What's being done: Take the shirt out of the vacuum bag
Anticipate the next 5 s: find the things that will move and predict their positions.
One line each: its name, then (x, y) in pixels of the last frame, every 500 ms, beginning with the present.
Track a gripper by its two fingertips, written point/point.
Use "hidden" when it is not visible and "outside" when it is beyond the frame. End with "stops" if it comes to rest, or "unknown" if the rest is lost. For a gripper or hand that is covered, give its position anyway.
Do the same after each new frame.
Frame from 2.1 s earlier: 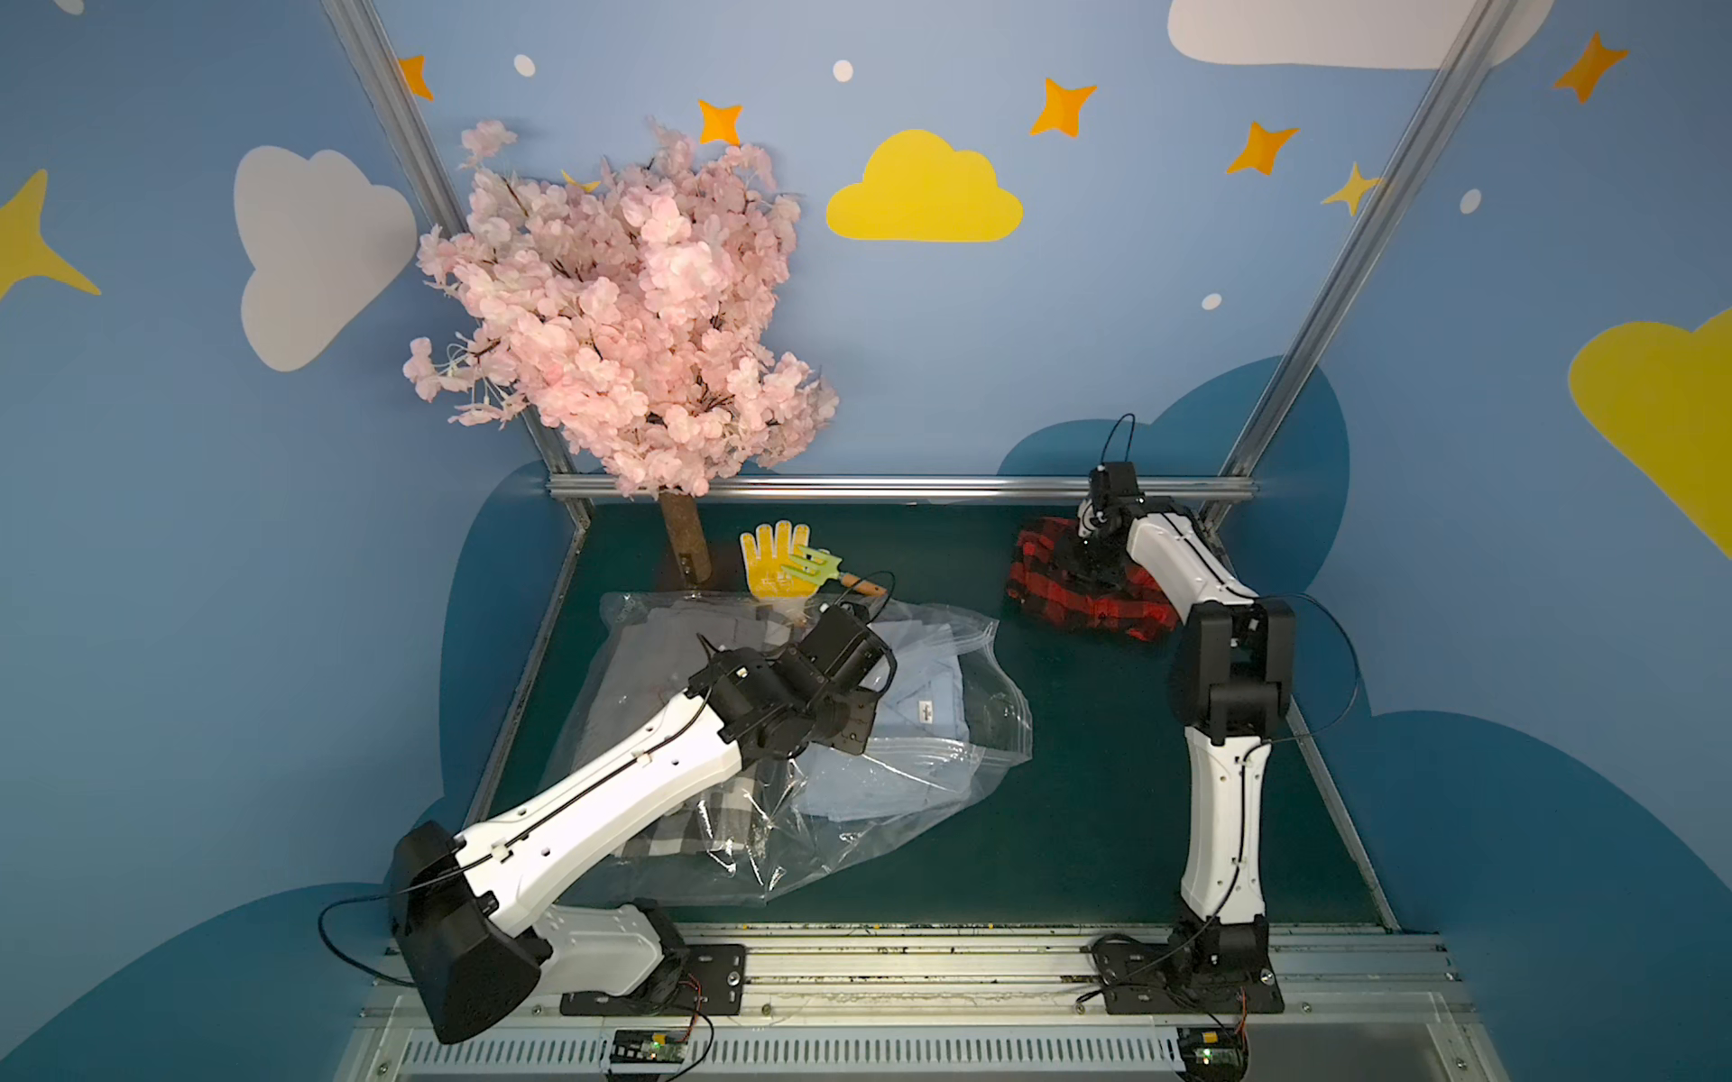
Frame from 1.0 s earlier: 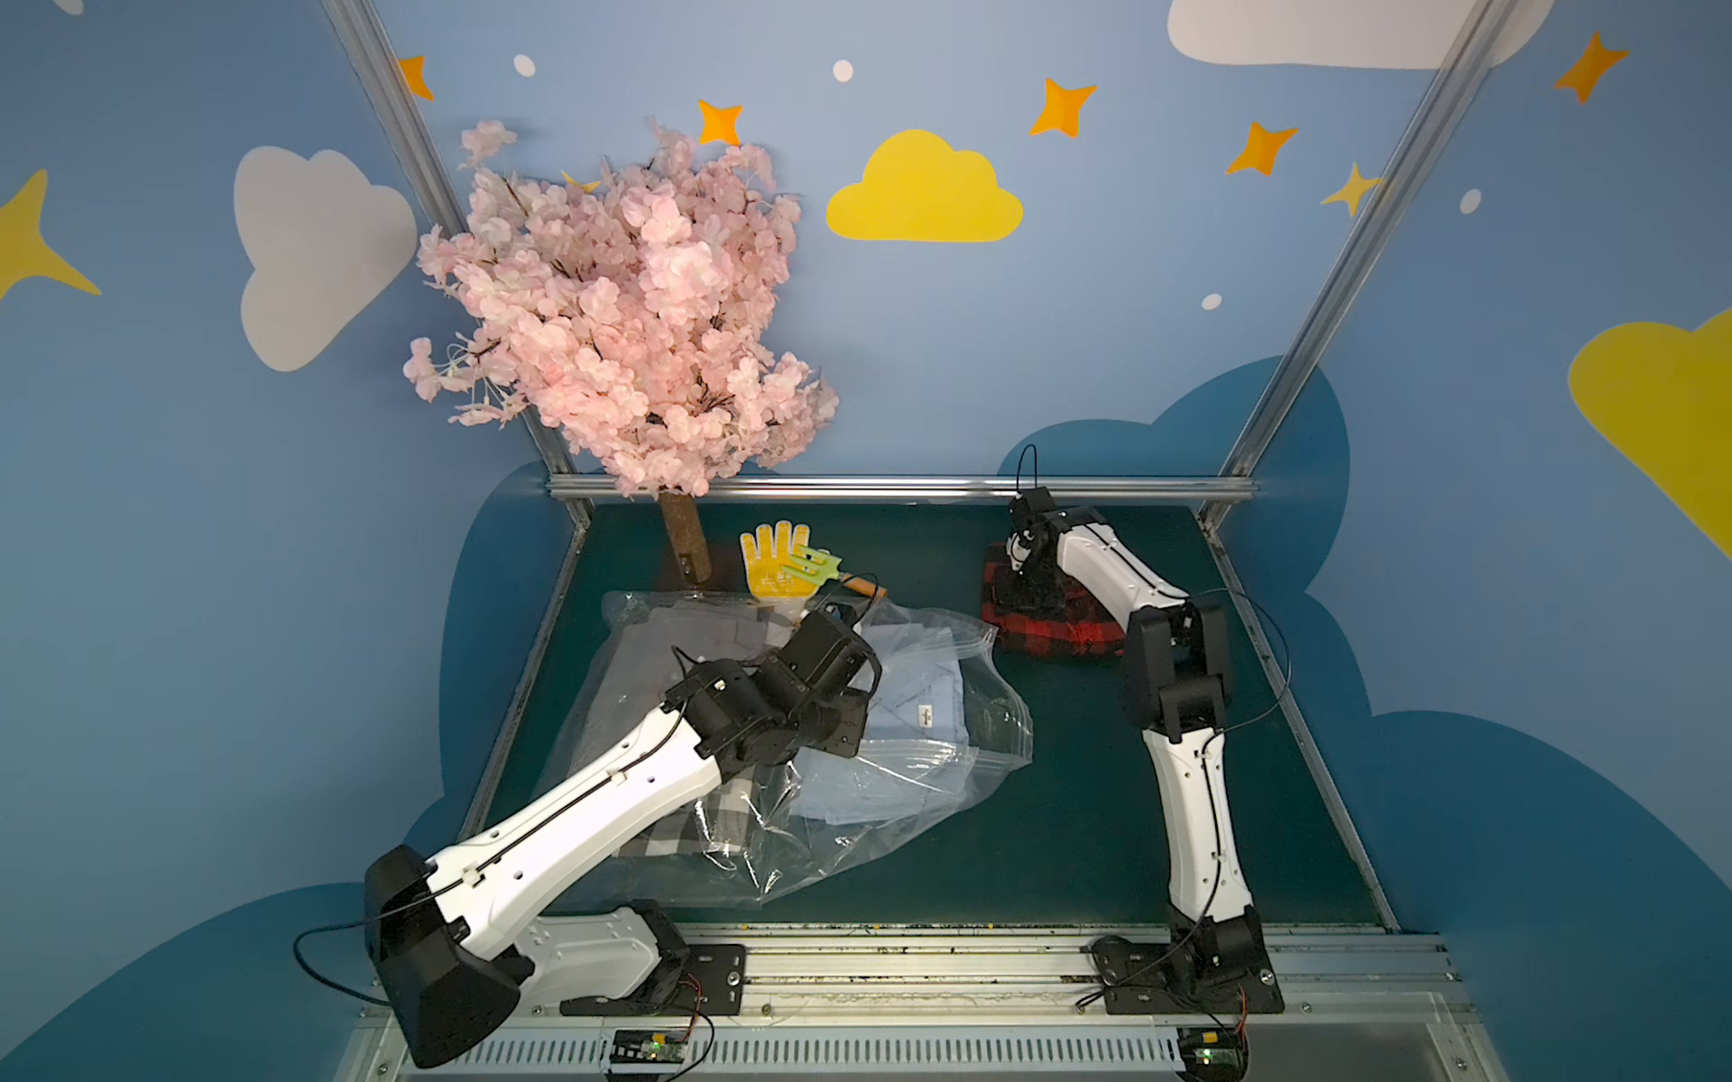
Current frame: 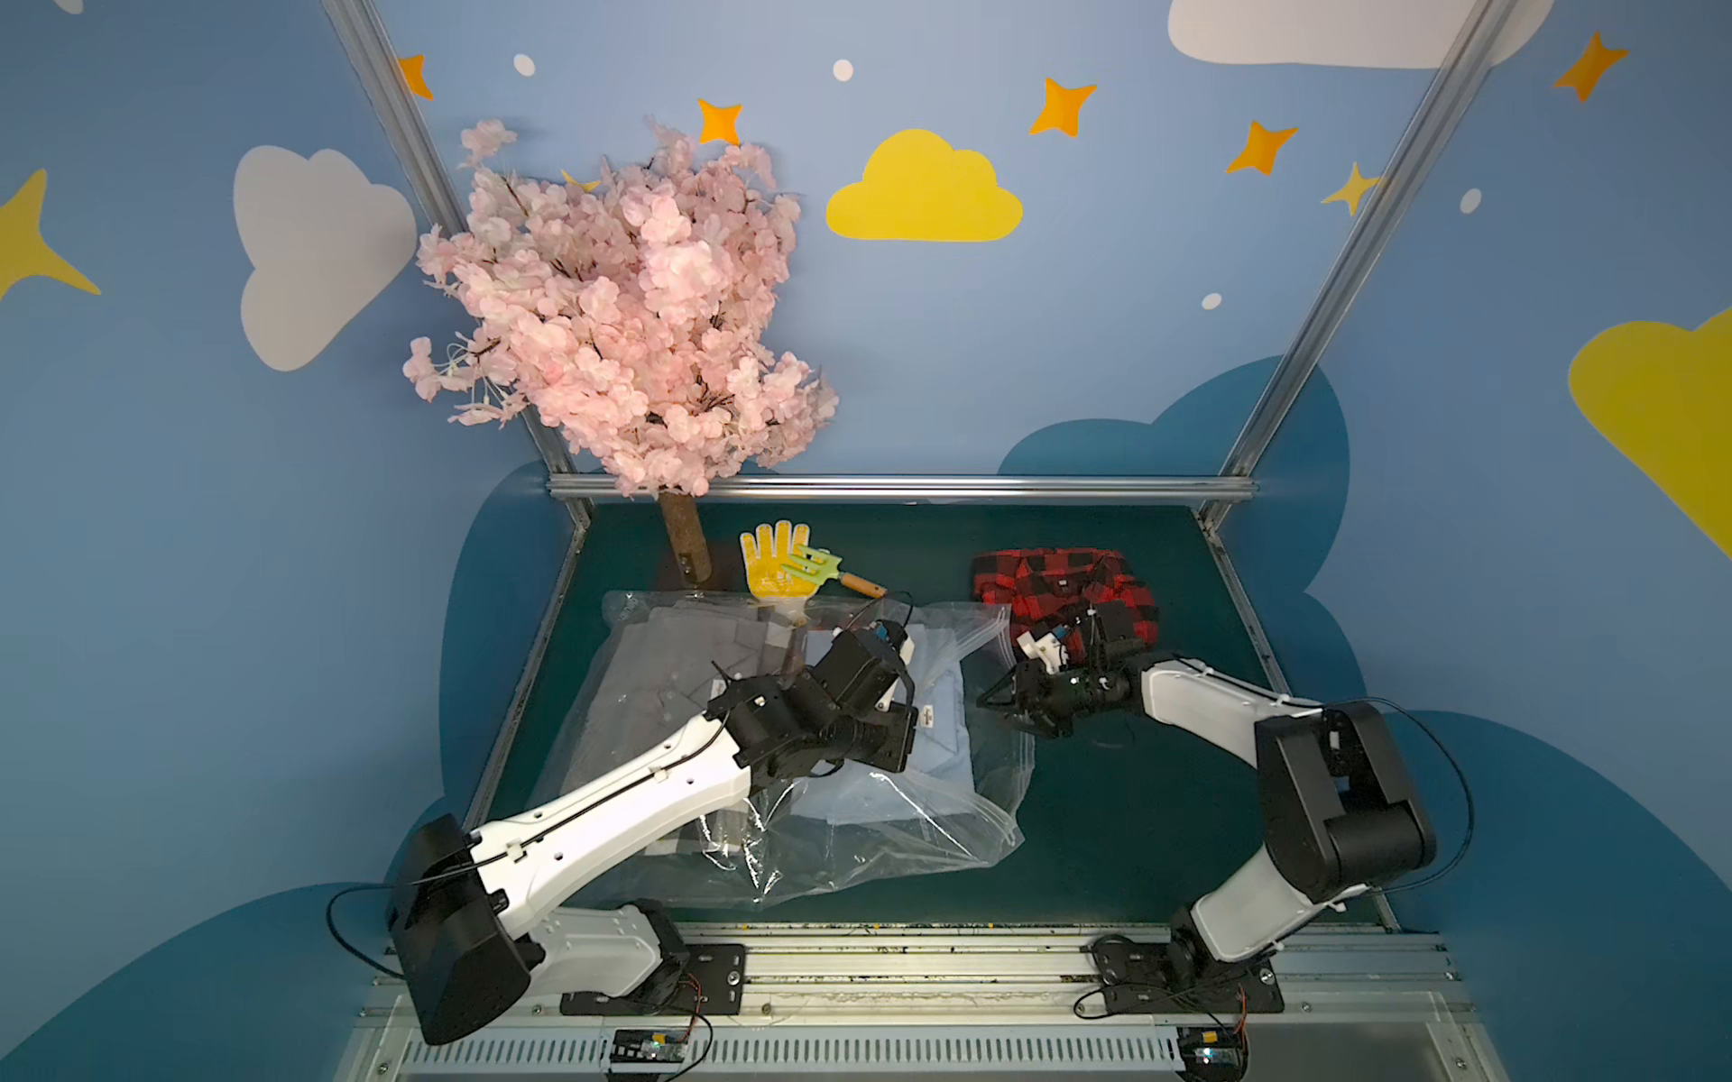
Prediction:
light blue shirt: (885, 725) (885, 725) (885, 725) (888, 725) (922, 726) (965, 730) (960, 733) (936, 740) (932, 740) stops
left gripper: (880, 763)/(869, 768) (877, 787)/(866, 793) (882, 793)/(871, 798) (882, 795)/(871, 801) (876, 793)/(865, 798) (875, 793)/(864, 798) (877, 793)/(866, 798) (880, 796)/(869, 801) (889, 805)/(878, 810) (899, 815)/(888, 820) (899, 817)/(888, 822)
right gripper: (980, 698)/(1007, 720) (947, 714)/(974, 736) (928, 714)/(955, 730) (928, 711)/(944, 720) (954, 708)/(962, 713) (993, 711)/(1001, 717) (981, 704)/(989, 710) (980, 707)/(1001, 718) (991, 738)/(1018, 754) (986, 786)/(1009, 802) (977, 796)/(996, 809)

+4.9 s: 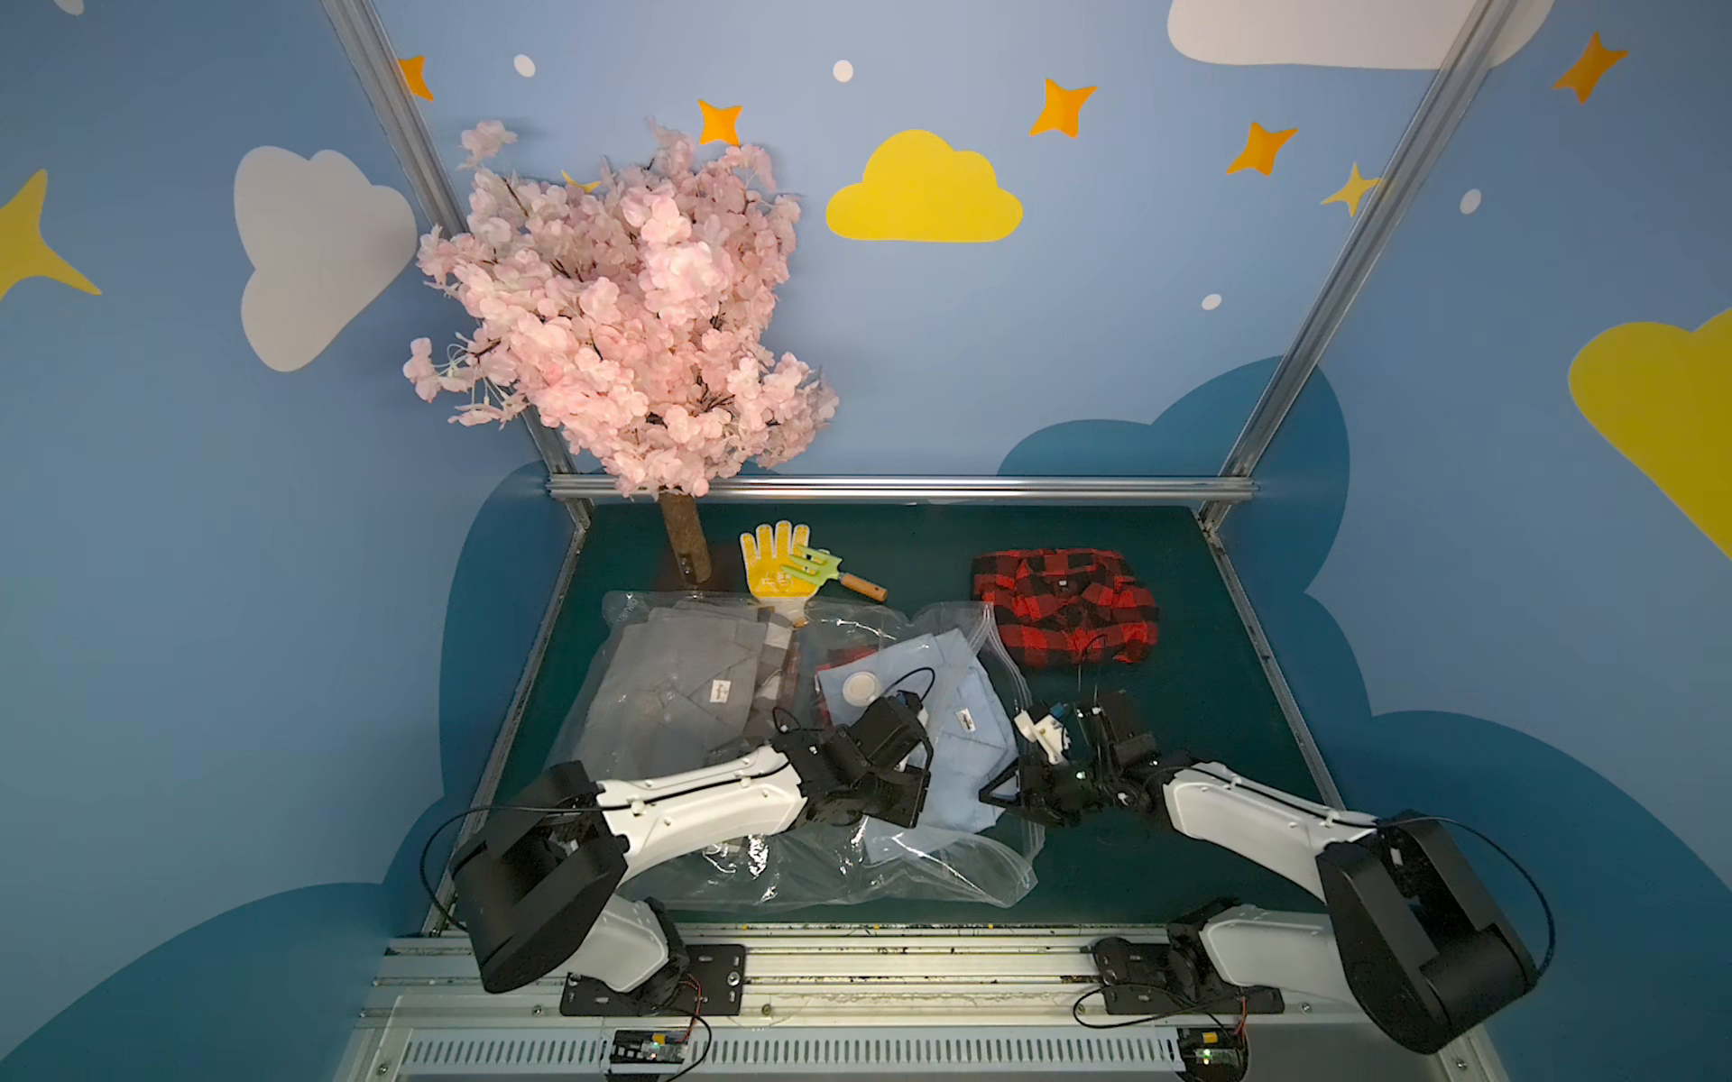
light blue shirt: (923, 738) (920, 738) (926, 729) (936, 721) (968, 707) (1018, 657) (1041, 608) (997, 577) (951, 525) (976, 559) (1028, 560)
right gripper: (977, 793)/(999, 806) (977, 811)/(988, 820) (978, 775)/(986, 782) (983, 742)/(989, 748) (1006, 712)/(1012, 721) (1038, 636)/(1042, 647) (1034, 532)/(1037, 543) (996, 490)/(998, 498) (975, 453)/(978, 461) (1021, 524)/(1024, 532) (1071, 532)/(1075, 540)

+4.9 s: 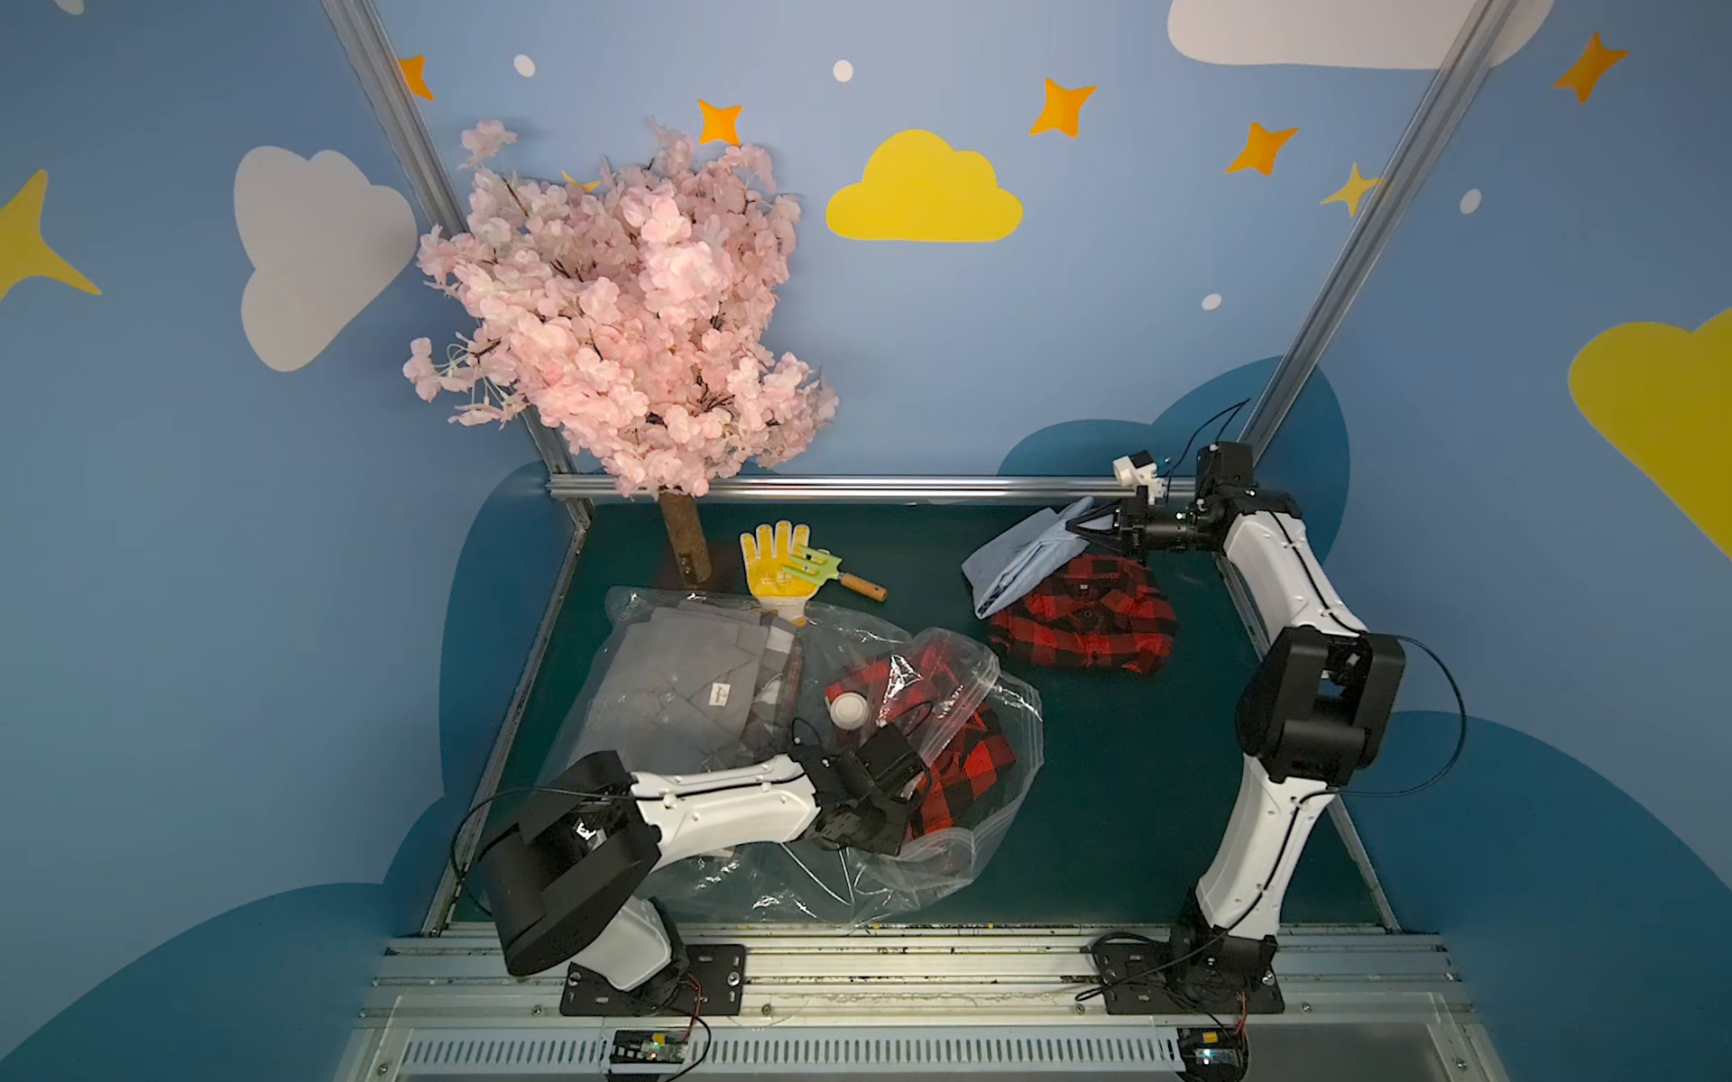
light blue shirt: (1026, 555) (1039, 584) (1043, 589) (1046, 593) (1050, 598) (1050, 598) (1048, 592) (1044, 576) (1040, 560) (1019, 526) (1000, 504)
right gripper: (1066, 522)/(1069, 530) (1091, 573)/(1099, 582) (1081, 601)/(1091, 620) (1071, 629)/(1082, 659) (1061, 657)/(1074, 698) (1057, 657)/(1069, 695) (1055, 640)/(1066, 672) (1055, 596)/(1066, 620) (1055, 552)/(1066, 568) (1035, 499)/(1042, 510) (1013, 466)/(1016, 474)

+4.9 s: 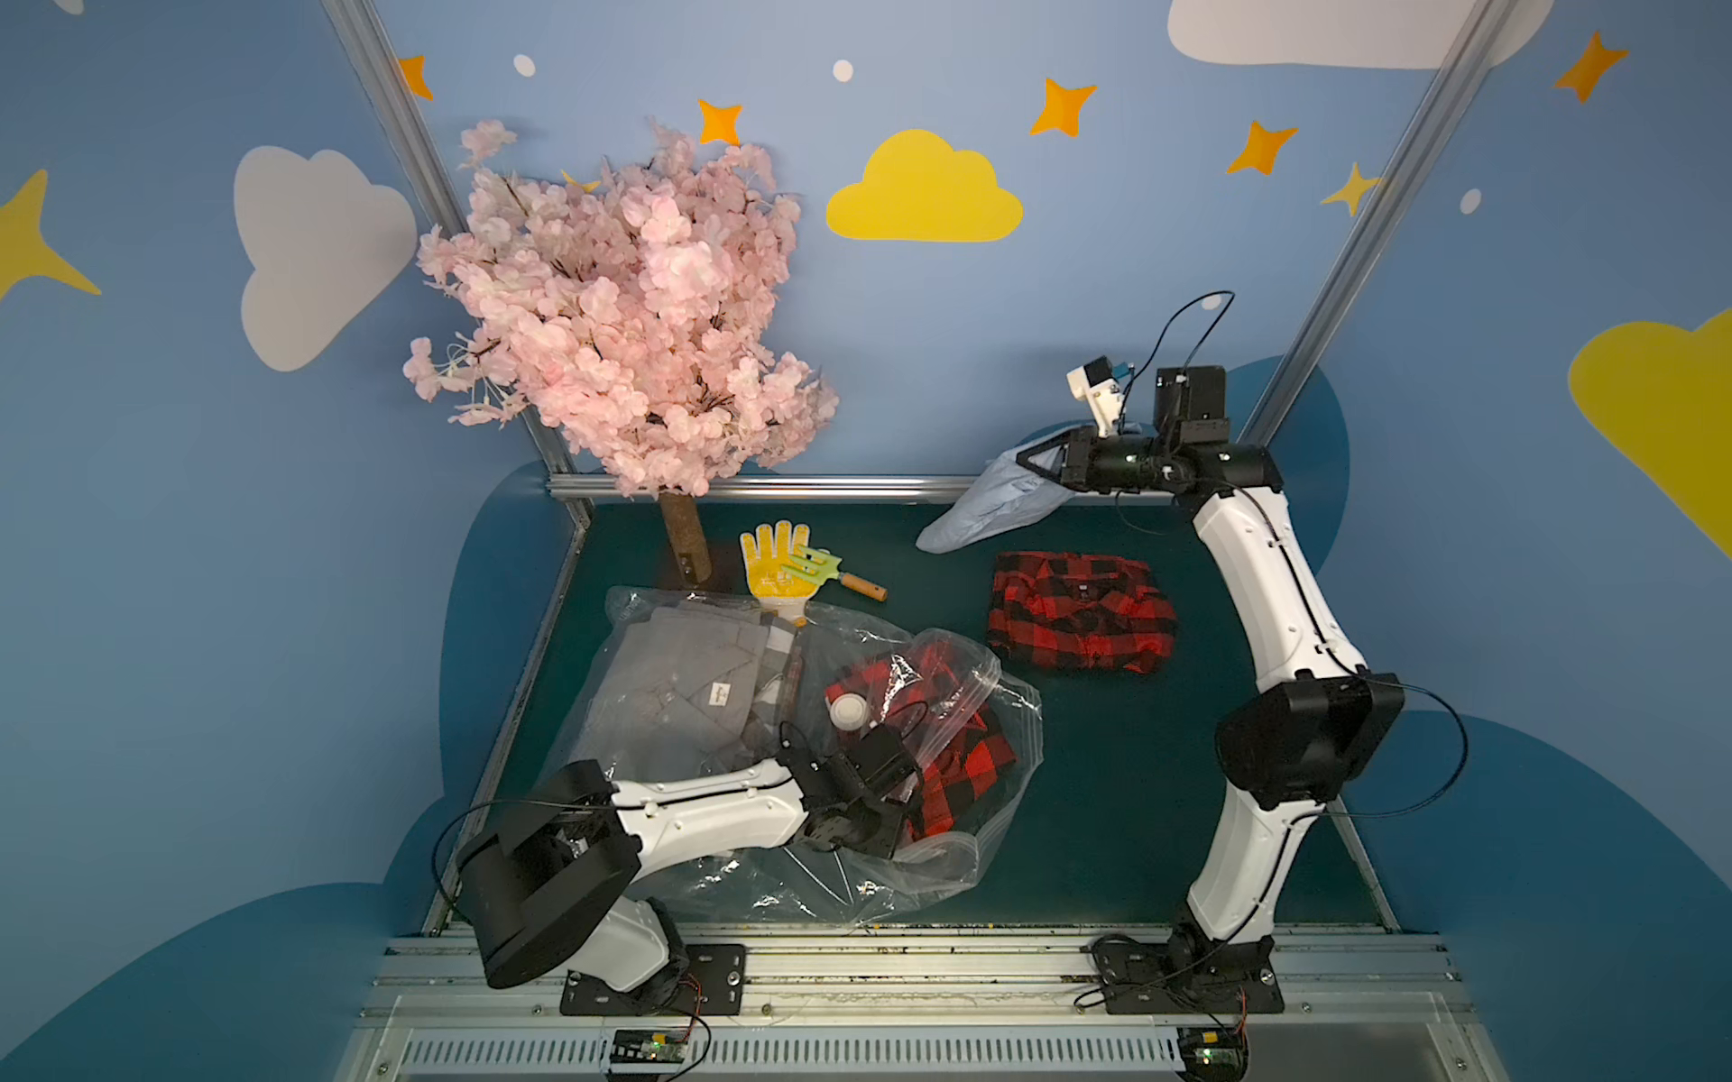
light blue shirt: (999, 495) (1004, 538) (1009, 544) (1016, 580) (1039, 580) (1060, 596) (1064, 601) (1066, 595) (1066, 598) (1072, 573) (1077, 587)
right gripper: (1015, 454)/(1018, 463) (1007, 511)/(1012, 519) (1009, 519)/(1015, 527) (1052, 564)/(1060, 573) (1091, 571)/(1099, 579) (1135, 608)/(1154, 620) (1112, 611)/(1134, 628) (1091, 674)/(1107, 706) (1101, 660)/(1120, 682) (1129, 598)/(1139, 609) (1131, 636)/(1150, 660)

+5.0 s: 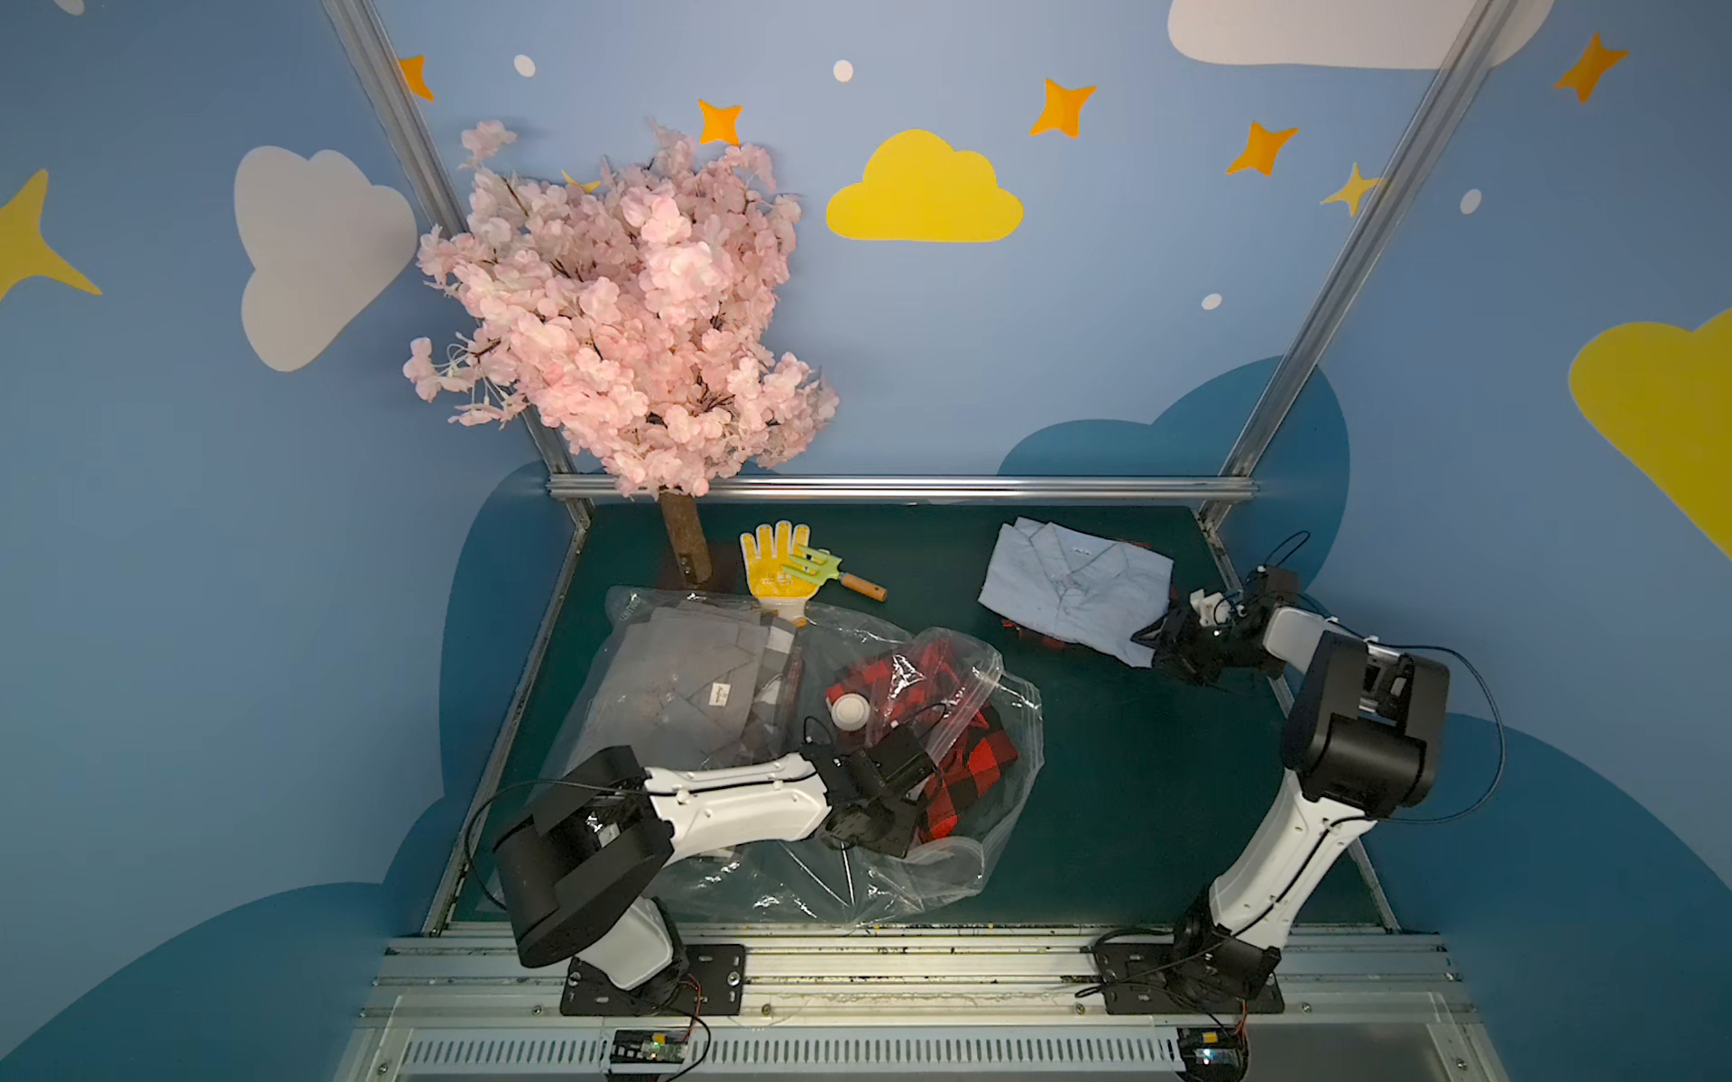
red checked shirt with white print: (917, 736) (919, 737) (918, 738) (914, 738) (911, 738) (906, 737) (901, 736) (905, 739) (922, 746) (943, 749) (963, 745)
left gripper: (899, 849)/(888, 855) (900, 846)/(889, 851) (900, 845)/(890, 850) (897, 848)/(887, 853) (894, 853)/(883, 858) (896, 857)/(885, 862) (899, 860)/(888, 866) (893, 854)/(882, 859) (876, 839)/(865, 844) (861, 829)/(850, 835) (858, 830)/(847, 835)
right gripper: (1131, 636)/(1150, 660) (1065, 695)/(1084, 723) (1008, 739)/(1026, 767) (970, 758)/(986, 782) (962, 761)/(978, 784) (955, 763)/(968, 783) (947, 766)/(958, 782) (954, 760)/(962, 772) (964, 750)/(972, 761) (983, 753)/(991, 762) (1012, 754)/(1020, 762)

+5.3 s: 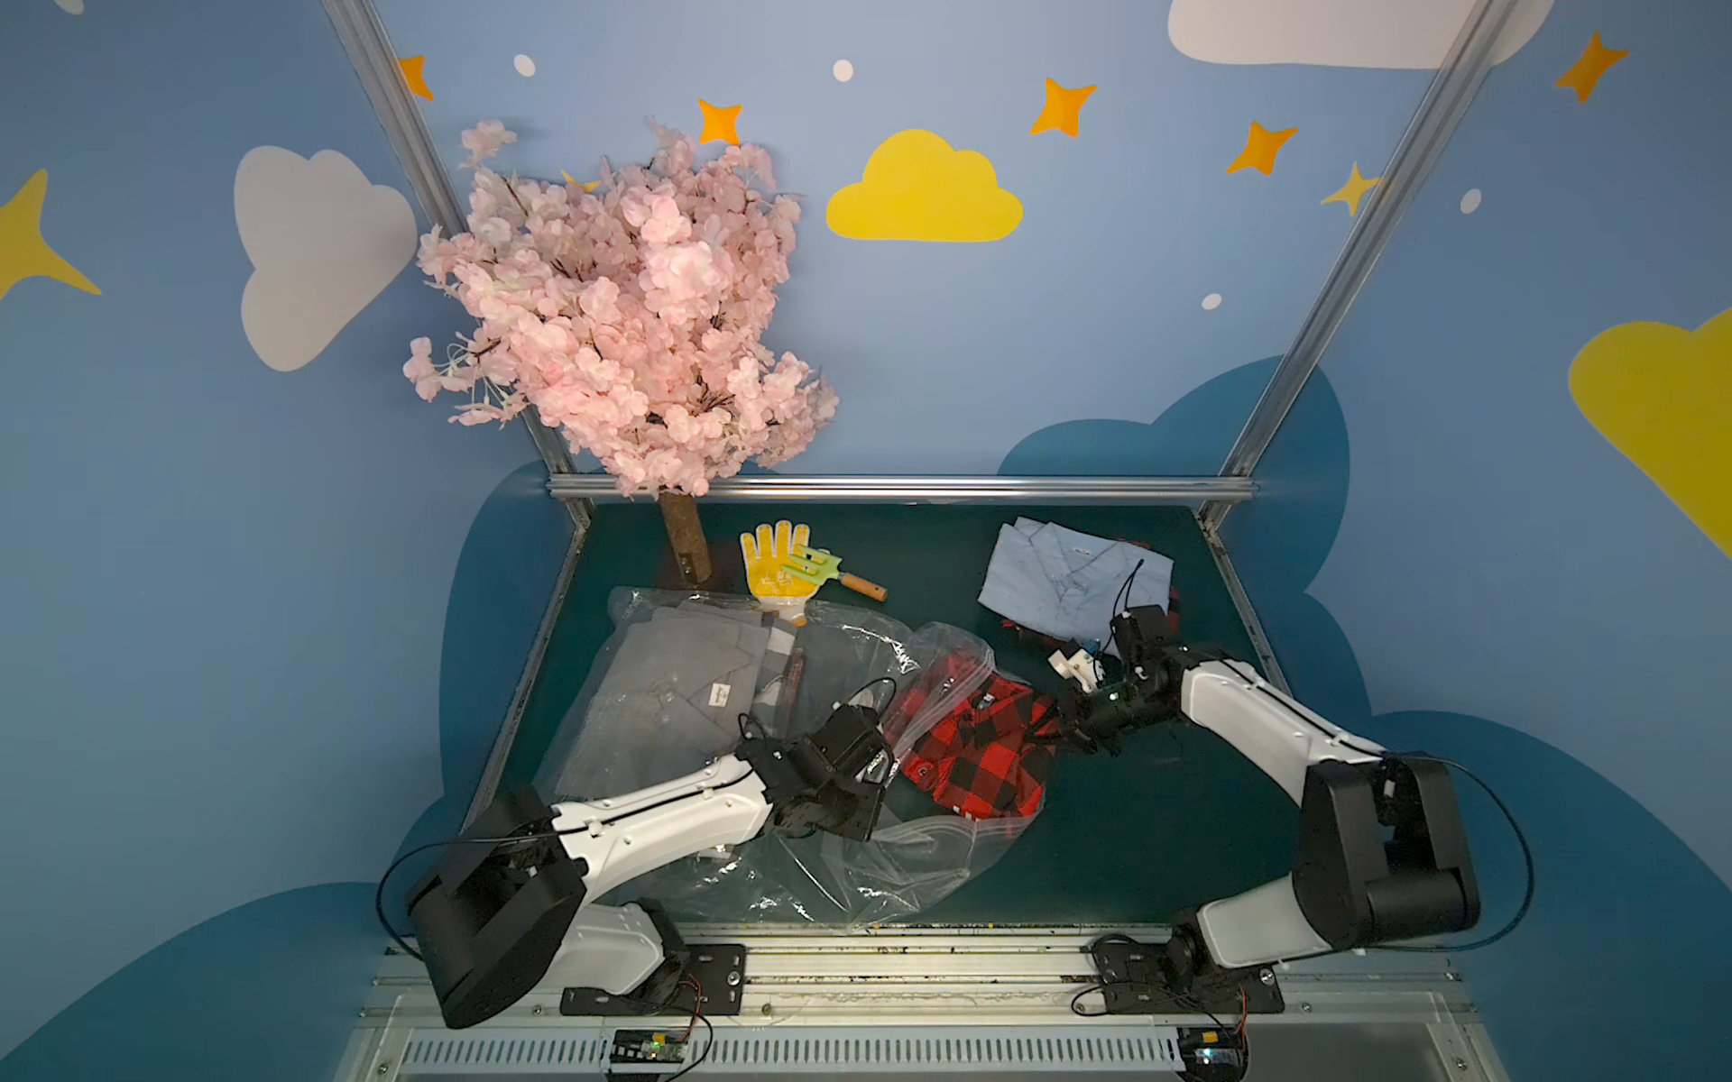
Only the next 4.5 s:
clear plastic vacuum bag: (777, 760) (779, 760) (779, 760) (779, 760) (787, 761) (799, 763) (819, 764) (825, 769) stops
red checked shirt with white print: (971, 738) (985, 738) (992, 738) (993, 738) (1001, 732) (1015, 722) (1032, 724) (1031, 740) (1024, 756) (1023, 760)
folded grey shirt: (679, 692) (679, 692) (679, 692) (679, 692) (686, 694) (696, 697) (717, 701) stops
left gripper: (858, 833)/(847, 839) (867, 838)/(856, 843) (871, 839)/(860, 844) (876, 841)/(865, 846) (882, 844)/(871, 849) (887, 844)/(876, 849) (897, 840)/(886, 846) (889, 811)/(880, 826) (875, 772)/(870, 799) (879, 772)/(874, 798)
right gripper: (1023, 736)/(1031, 744) (1041, 718)/(1051, 728) (1053, 747)/(1071, 779) (1045, 770)/(1061, 803) (1038, 759)/(1052, 782) (1050, 740)/(1059, 755) (1072, 737)/(1080, 750) (1074, 755)/(1082, 764) (1066, 772)/(1074, 780) (1065, 775)/(1073, 783)

